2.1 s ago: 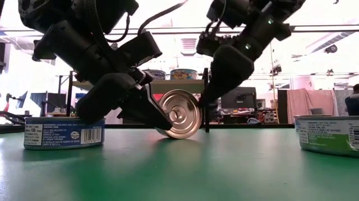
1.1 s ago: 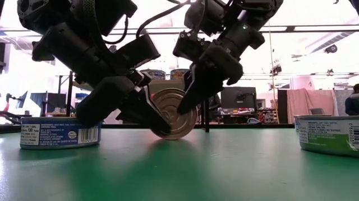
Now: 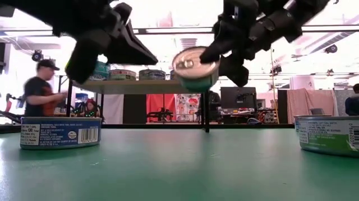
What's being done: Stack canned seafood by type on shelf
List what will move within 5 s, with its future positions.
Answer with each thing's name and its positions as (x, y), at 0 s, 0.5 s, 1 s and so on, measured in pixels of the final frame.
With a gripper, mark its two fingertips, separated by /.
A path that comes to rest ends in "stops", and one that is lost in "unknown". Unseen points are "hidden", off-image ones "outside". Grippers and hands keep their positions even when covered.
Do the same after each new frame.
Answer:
teal-labelled can with copper lid: (196, 69) (198, 49) (195, 37) (192, 30) (192, 29) (191, 26) (190, 27) (189, 27) (181, 27) (169, 17) (160, 6)
robot's left gripper: (157, 62)/(157, 62) (135, 19)/(135, 19) (147, 9)/(147, 12) (172, 12)/(172, 33) (178, 13)/(178, 37) (180, 12)/(179, 34) (180, 15)/(179, 35) (178, 17)/(178, 35) (172, 19)/(173, 36) (154, 12)/(158, 25) outside/(143, 1)
robot's right gripper: (201, 59)/(203, 74) (203, 39)/(203, 57) (198, 33)/(198, 49) (197, 22)/(196, 39) (196, 24)/(195, 40) (195, 22)/(195, 38) (194, 23)/(194, 39) (193, 23)/(194, 46) (194, 20)/(194, 43) (202, 2)/(197, 27) outside/(207, 8)

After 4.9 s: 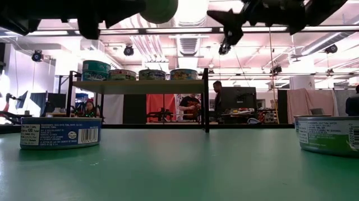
teal-labelled can with copper lid: (159, 6) (165, 9) (168, 12) (170, 15) (170, 16) (176, 20) (185, 33) (189, 47) (185, 61) (184, 63) (190, 69)
robot's left gripper: outside/(144, 3) (149, 1)/(149, 7) (155, 11)/(157, 19) (156, 9)/(158, 17) (158, 10)/(159, 19) (154, 15)/(158, 27) (144, 24)/(151, 36) (136, 30)/(142, 43) (128, 17)/(134, 23) (121, 18)/(127, 23) (121, 19)/(127, 24)
robot's right gripper: outside/(207, 13) (211, 2)/(207, 3) (194, 8)/(189, 8) (183, 20)/(177, 21) (179, 17)/(174, 15) (181, 20)/(177, 18) (190, 35)/(189, 27) (193, 51)/(192, 44) (190, 70)/(187, 62) (190, 67)/(186, 59) (202, 76)/(196, 69)

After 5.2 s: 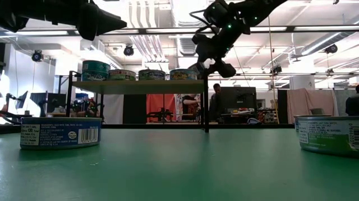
robot's left gripper: (121, 19)/(127, 24) (121, 18)/(127, 24) (121, 18)/(127, 24) (121, 18)/(127, 24) (121, 18)/(127, 24) (121, 18)/(127, 24) (121, 19)/(127, 25) (121, 19)/(127, 25) (122, 19)/(127, 24) (125, 31)/(128, 32) (129, 33)/(125, 27)
robot's right gripper: (202, 76)/(197, 69) (202, 76)/(196, 69) (202, 77)/(195, 69) (202, 77)/(195, 69) (202, 77)/(195, 69) (203, 77)/(194, 68) (205, 79)/(195, 67) (207, 77)/(196, 65) (213, 61)/(212, 50) (210, 68)/(215, 66) (205, 53)/(211, 54)

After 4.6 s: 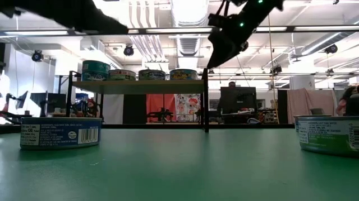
robot's left gripper: (128, 31)/(127, 29) (127, 32)/(120, 25) (98, 34)/(78, 21) (75, 44)/(47, 37) (20, 81)/(0, 80) outside outside outside outside outside (51, 107)/(51, 107)
robot's right gripper: (208, 69)/(214, 67) (205, 50)/(211, 53) (208, 27)/(213, 35) (207, 28)/(211, 36) (205, 38)/(210, 45) (204, 37)/(209, 45) stops

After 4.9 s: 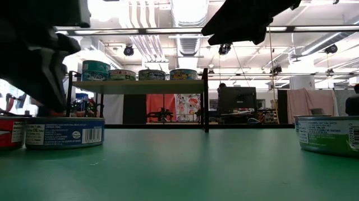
blue tuna can: (65, 133) (65, 133) (80, 132) (107, 131) (119, 131) stops
red albacore tuna can: (1, 133) (1, 133) (11, 134) (33, 134) (48, 134) (39, 115) (44, 113) (55, 116) (58, 115) (57, 113) (60, 113)
robot's left gripper: (60, 110)/(60, 110) outside outside (56, 116)/(56, 116) (51, 105)/(51, 105) (25, 124)/(25, 124) (11, 125)/(11, 125) (18, 124)/(18, 124) (20, 123)/(20, 123) (20, 130)/(20, 130) (26, 127)/(26, 127)
robot's right gripper: (203, 35)/(208, 43) (203, 35)/(209, 43) (203, 35)/(209, 43) (203, 35)/(208, 43) (205, 34)/(211, 53) (166, 61)/(180, 85) (97, 55)/(120, 86) (80, 66)/(113, 96) (83, 76)/(118, 103) (75, 65)/(110, 93) (63, 73)/(100, 101)

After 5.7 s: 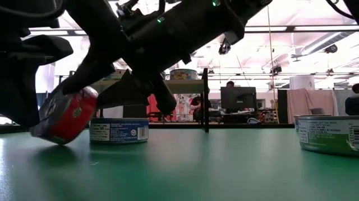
red albacore tuna can: (64, 113) (75, 109) (117, 76) (137, 47) (150, 27) (165, 36) (175, 43) (174, 40) (172, 34) (170, 27) (169, 26)
robot's left gripper: (32, 125)/(32, 125) (8, 104)/(8, 104) (6, 10)/(6, 10) outside (74, 2)/(74, 2) (120, 8)/(120, 8) (140, 36)/(139, 36) (153, 36)/(147, 30) (162, 38)/(155, 32) (167, 37)/(163, 34) (164, 34)/(160, 31)
robot's right gripper: (72, 91)/(91, 104) (81, 88)/(95, 99) (123, 56)/(135, 68) (157, 25)/(162, 40) (168, 15)/(169, 30) (175, 30)/(177, 37) (187, 44)/(188, 47) (186, 40)/(187, 41) (185, 34)/(185, 36) (183, 29)/(183, 31) (182, 29)/(183, 32)

